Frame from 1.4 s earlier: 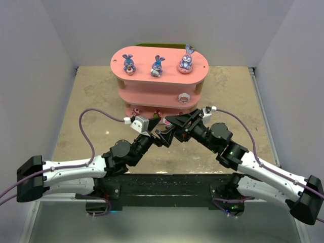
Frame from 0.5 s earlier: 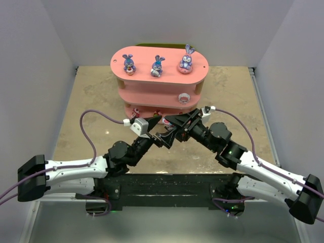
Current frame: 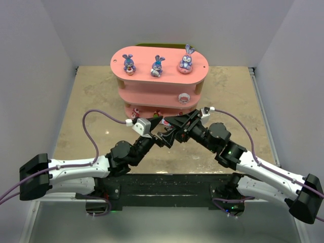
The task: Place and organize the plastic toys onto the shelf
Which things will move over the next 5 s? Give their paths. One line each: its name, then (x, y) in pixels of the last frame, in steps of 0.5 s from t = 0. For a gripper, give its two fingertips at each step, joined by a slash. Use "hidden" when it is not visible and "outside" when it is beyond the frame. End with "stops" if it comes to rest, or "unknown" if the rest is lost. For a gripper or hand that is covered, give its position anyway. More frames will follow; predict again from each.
grey figurine with round pink face: (166, 123) (165, 122) (163, 122) (162, 122) (149, 107) (158, 105) (157, 101) (158, 100) hidden hidden hidden
robot's left gripper: (163, 116)/(178, 126) (165, 117)/(176, 124) (165, 117)/(176, 124) (159, 116)/(171, 122) (145, 104)/(158, 105) (149, 100)/(163, 103) (150, 96)/(163, 99) (152, 95)/(164, 98) (152, 93)/(165, 95) stops
robot's right gripper: (165, 119)/(165, 127) (165, 120)/(165, 128) (165, 120)/(165, 128) (168, 117)/(168, 127) (184, 117)/(187, 126) (199, 120)/(207, 127) (205, 122)/(214, 129) (208, 124)/(217, 130) stops

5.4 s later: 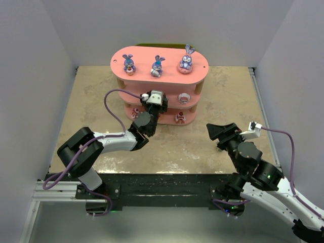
grey figurine with red cap: (220, 147) (220, 147) hidden hidden hidden hidden hidden hidden hidden (166, 146) (166, 146)
robot's left gripper: (151, 91)/(164, 93) (149, 92)/(166, 95) (139, 94)/(158, 97) (125, 104)/(144, 104) (129, 112)/(148, 114) (131, 116)/(149, 119) (130, 119)/(148, 121) (130, 124)/(148, 126) (131, 126)/(148, 127) (134, 135)/(150, 137) (136, 135)/(152, 137)
robot's right gripper: (207, 124)/(216, 130) (207, 124)/(216, 130) (207, 129)/(218, 136) (214, 132)/(228, 142) (217, 133)/(229, 142) (215, 140)/(222, 147) (196, 141)/(202, 145) (164, 145)/(171, 146) (158, 140)/(173, 141) (185, 142)/(185, 142) (175, 143)/(175, 143)

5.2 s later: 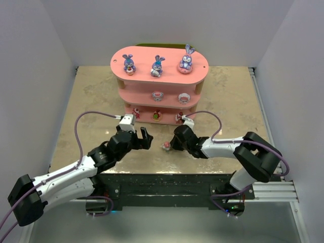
grey figurine with red cap: (166, 146) (159, 150) (158, 150) (157, 150) (155, 149) hidden hidden hidden hidden hidden hidden
robot's left gripper: (136, 135)/(152, 136) (134, 136)/(150, 137) (138, 143)/(153, 147) (147, 146)/(161, 152) (150, 147)/(162, 151) (152, 147)/(163, 151) (153, 148)/(161, 151) (145, 131)/(153, 132) (135, 104)/(144, 105) (127, 96)/(136, 97) (127, 93)/(135, 94)
robot's right gripper: (170, 143)/(170, 143) (162, 155)/(162, 155) (166, 156)/(173, 157) (178, 152)/(190, 155) (180, 152)/(194, 155) (181, 152)/(194, 154) (181, 151)/(194, 154) (183, 151)/(196, 154) (184, 148)/(197, 151) stops

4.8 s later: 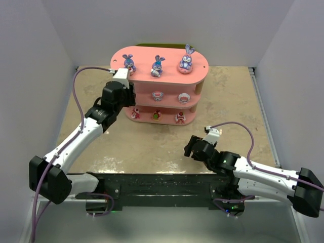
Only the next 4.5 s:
robot's left gripper: (126, 94)/(135, 95) (128, 93)/(136, 94) (128, 94)/(136, 95) (126, 96)/(135, 97) (126, 96)/(134, 97) (126, 95)/(134, 96) (126, 95)/(136, 96) (122, 95)/(139, 97) (114, 96)/(132, 96) (101, 113)/(119, 111)
robot's right gripper: (185, 148)/(198, 150) (185, 148)/(198, 151) (185, 148)/(198, 151) (185, 148)/(198, 151) (185, 149)/(198, 151) (185, 149)/(198, 151) (185, 149)/(198, 151) (185, 148)/(198, 151) (185, 147)/(199, 149) (190, 127)/(207, 129)

